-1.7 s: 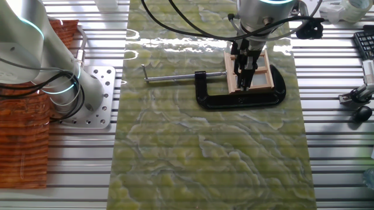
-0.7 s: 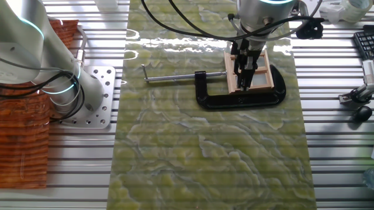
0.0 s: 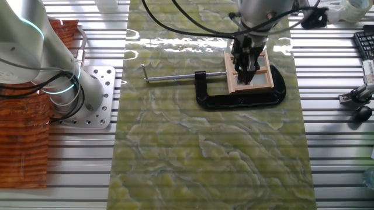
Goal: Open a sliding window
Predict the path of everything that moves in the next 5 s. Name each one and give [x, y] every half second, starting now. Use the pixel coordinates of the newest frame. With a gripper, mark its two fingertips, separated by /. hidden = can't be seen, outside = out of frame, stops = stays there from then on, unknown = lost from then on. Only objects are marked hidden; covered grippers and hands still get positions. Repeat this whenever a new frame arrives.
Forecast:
gripper: [236, 61]/[241, 83] [237, 71]/[239, 76] [242, 73]/[242, 73] [255, 66]/[255, 66] [260, 69]/[260, 69] [263, 73]/[263, 73] [268, 72]/[268, 72] [268, 71]/[268, 71] [259, 72]/[259, 72] [253, 74]/[253, 74] [253, 74]/[253, 74]

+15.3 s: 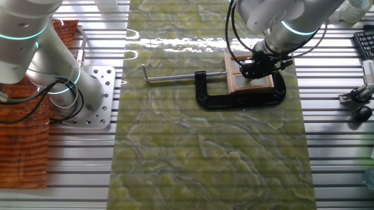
wooden sliding window sash: [243, 80] [243, 80] [243, 80] [243, 80] [244, 80] [245, 80] [247, 80] [248, 80] [250, 80] [252, 80] [254, 80]
gripper: [247, 81]/[247, 81] [247, 81]/[247, 81] [247, 81]/[247, 81] [248, 81]/[248, 81] [248, 81]/[248, 81] [250, 81]/[250, 81] [252, 81]/[252, 81] [255, 81]/[255, 81] [256, 81]/[256, 81] [259, 80]/[259, 80] [260, 80]/[260, 80]

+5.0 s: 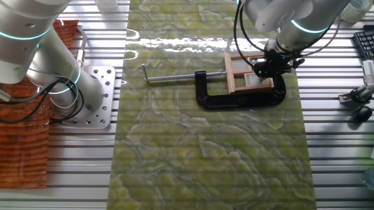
gripper: [260, 80]/[260, 80] [259, 76]/[259, 76] [245, 79]/[245, 79] [244, 79]/[244, 79] [241, 80]/[241, 80] [241, 81]/[241, 81] [241, 82]/[241, 82] [242, 81]/[242, 81] [244, 81]/[244, 81] [248, 80]/[248, 80] [248, 81]/[248, 81]

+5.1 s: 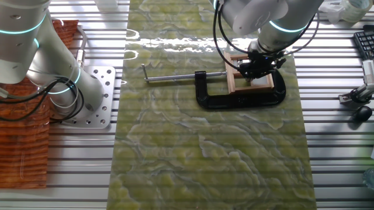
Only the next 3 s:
gripper: [248, 81]/[248, 81] [248, 81]/[248, 81] [248, 80]/[248, 80] [250, 80]/[250, 80] [251, 76]/[251, 76] [251, 70]/[251, 70] [251, 67]/[251, 67]

